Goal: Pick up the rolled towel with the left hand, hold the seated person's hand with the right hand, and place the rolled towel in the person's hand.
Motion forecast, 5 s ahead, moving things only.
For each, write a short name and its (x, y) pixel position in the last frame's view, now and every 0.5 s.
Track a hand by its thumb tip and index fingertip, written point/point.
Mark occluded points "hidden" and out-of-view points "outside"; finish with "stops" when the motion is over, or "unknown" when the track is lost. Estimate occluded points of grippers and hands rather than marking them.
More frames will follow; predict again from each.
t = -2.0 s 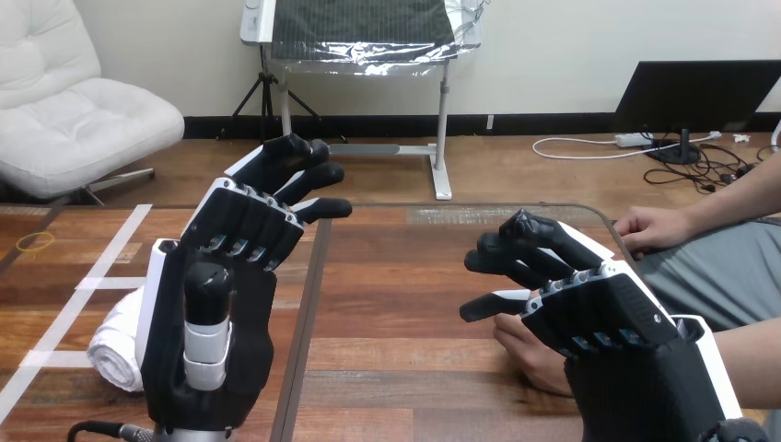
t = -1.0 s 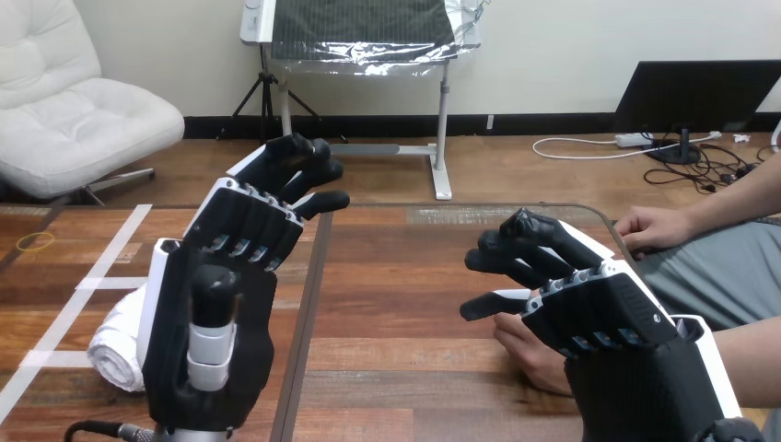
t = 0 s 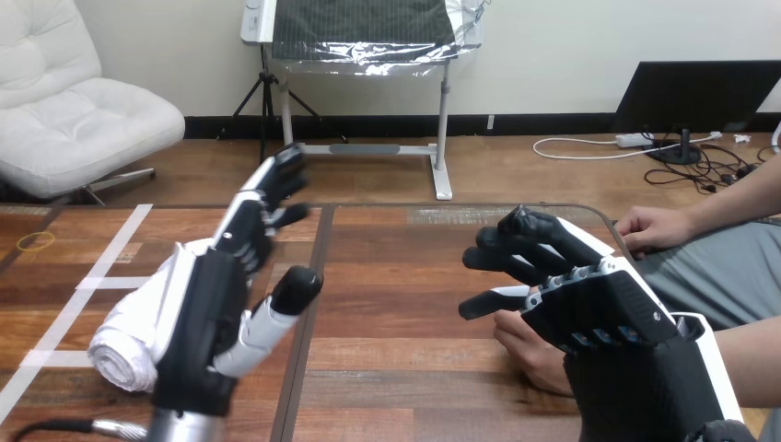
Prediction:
left robot hand: (310, 277)/(298, 150) (313, 260)/(258, 129) (322, 238)/(235, 102) (342, 212)/(236, 68) (352, 198)/(250, 48) (339, 192)/(247, 48) (325, 197)/(239, 65) (313, 203)/(230, 86) (297, 215)/(216, 111) (279, 233)/(197, 138) (260, 253)/(176, 163)

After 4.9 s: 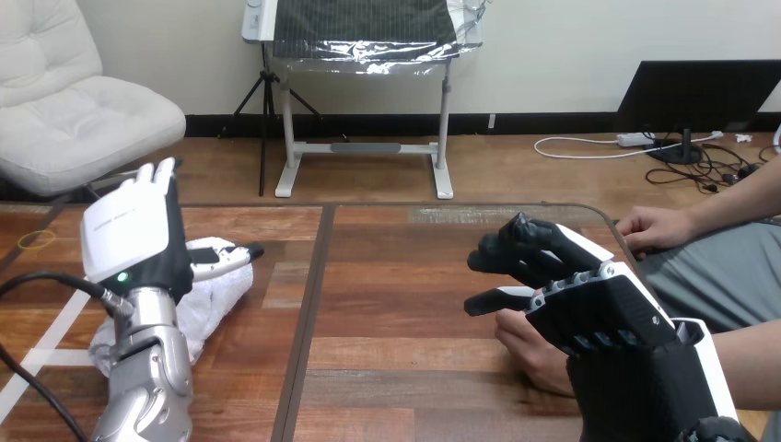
left robot hand: (261, 250)/(178, 160) (257, 263)/(168, 175) (254, 275)/(166, 192) (250, 287)/(163, 210) (248, 291)/(161, 220) (247, 289)/(159, 225) (245, 287)/(156, 232) (241, 289)/(154, 243) (239, 295)/(155, 256) (240, 299)/(159, 263) (244, 300)/(162, 266)
right robot hand: (725, 429)/(506, 227) (725, 429)/(505, 230) (727, 429)/(506, 230) (729, 430)/(506, 231) (731, 429)/(508, 230) (733, 428)/(510, 229) (736, 425)/(514, 227) (739, 425)/(517, 227) stops

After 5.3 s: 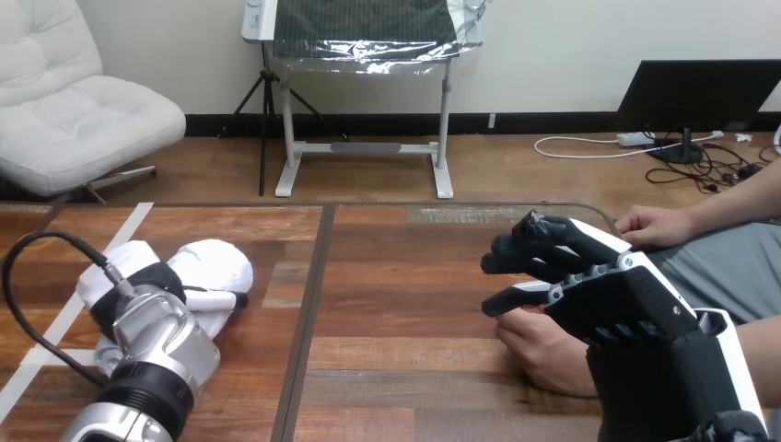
rolled white towel: (173, 313) (191, 308) (209, 304) (227, 298) (243, 283) (251, 260) (253, 239) (243, 223) (221, 201) (217, 195) (229, 202)
left robot hand: (246, 300)/(165, 267) (255, 302)/(179, 261) (264, 304)/(193, 254) (274, 300)/(206, 246) (287, 274)/(216, 228) (297, 247)/(220, 203) (301, 224)/(214, 181) (292, 207)/(191, 168) (270, 190)/(154, 159) (267, 189)/(144, 158) (279, 199)/(156, 161)
right robot hand: (744, 427)/(520, 227) (744, 423)/(522, 224) (744, 419)/(525, 222) (744, 415)/(527, 219) (743, 413)/(521, 222) (737, 404)/(525, 221) (707, 389)/(545, 211) (653, 372)/(547, 206) (614, 345)/(548, 189) (602, 328)/(557, 176) (603, 322)/(571, 170)

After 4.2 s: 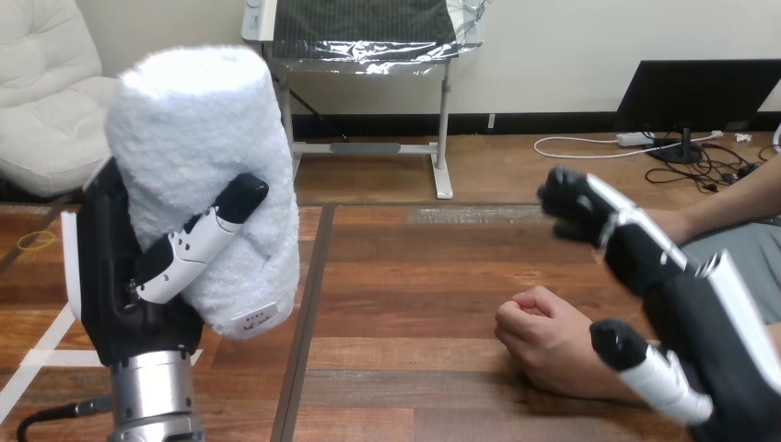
rolled white towel: (210, 190) (222, 198) (233, 205) (241, 211) stops
left robot hand: (260, 183)/(137, 156) (272, 193)/(149, 159) (283, 203)/(161, 162) (291, 209)/(169, 164) stops
right robot hand: (602, 332)/(548, 179) (603, 326)/(562, 174) (603, 319)/(577, 168) (604, 323)/(589, 172) (605, 341)/(597, 191) (605, 360)/(605, 210) (607, 378)/(605, 233) (610, 395)/(601, 258) (613, 412)/(598, 284) (619, 427)/(597, 308) (616, 428)/(594, 316)

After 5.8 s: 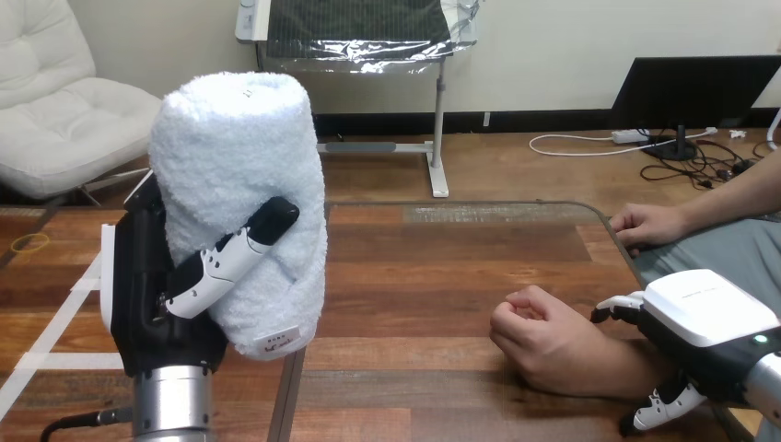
rolled white towel: (243, 214) (243, 214) (235, 211) (227, 208) (222, 208) (218, 209) stops
left robot hand: (292, 208)/(172, 165) (293, 208)/(172, 165) (285, 205)/(163, 165) (276, 203)/(153, 165) (271, 202)/(148, 165) (267, 202)/(143, 166) stops
right robot hand: (621, 426)/(593, 317) (617, 418)/(592, 317) (619, 415)/(595, 322) (620, 412)/(597, 326) (622, 416)/(602, 329) (625, 421)/(608, 332) (627, 426)/(612, 335) (627, 427)/(615, 337) (627, 426)/(618, 339) (632, 422)/(623, 337) (633, 411)/(627, 326)
human hand on the left: (508, 297)/(498, 313) (504, 299)/(497, 314) (503, 301)/(497, 315) (503, 302)/(497, 317) (505, 304)/(498, 318) (507, 305)/(499, 319) (508, 306)/(500, 321) (507, 310)/(499, 324) (504, 314)/(498, 329) (504, 312)/(498, 328) (506, 298)/(498, 315)

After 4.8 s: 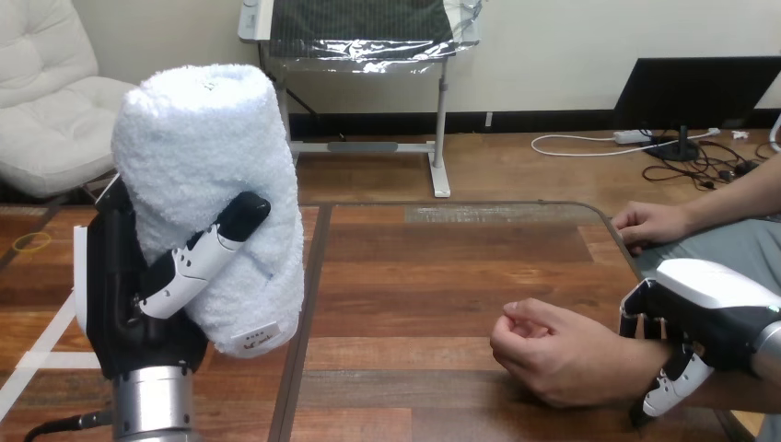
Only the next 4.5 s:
rolled white towel: (214, 209) (216, 208) (233, 203) (251, 199) (271, 194) (298, 187) (318, 182) (335, 185) (354, 190) (363, 193)
left robot hand: (262, 201)/(139, 166) (265, 199)/(142, 165) (279, 194)/(165, 158) (293, 189)/(189, 152) (310, 184)/(215, 145) (335, 176)/(247, 138) (352, 168)/(270, 137) (366, 167)/(289, 144) (382, 170)/(308, 154) (390, 172)/(319, 160)
right robot hand: (635, 419)/(626, 333) (631, 399)/(627, 316) (627, 380)/(625, 293) (624, 361)/(624, 270) (621, 344)/(622, 251) (618, 339)/(619, 246) (615, 336)/(616, 243) (609, 332)/(612, 239) (601, 328)/(606, 236) (593, 323)/(597, 232)
human hand on the left: (505, 308)/(498, 325) (508, 283)/(498, 299) (509, 256)/(485, 274) (511, 228)/(472, 249) (512, 205)/(459, 230) (511, 199)/(453, 238) (510, 195)/(451, 244) (506, 190)/(446, 245) (498, 185)/(438, 248) (490, 179)/(426, 249)

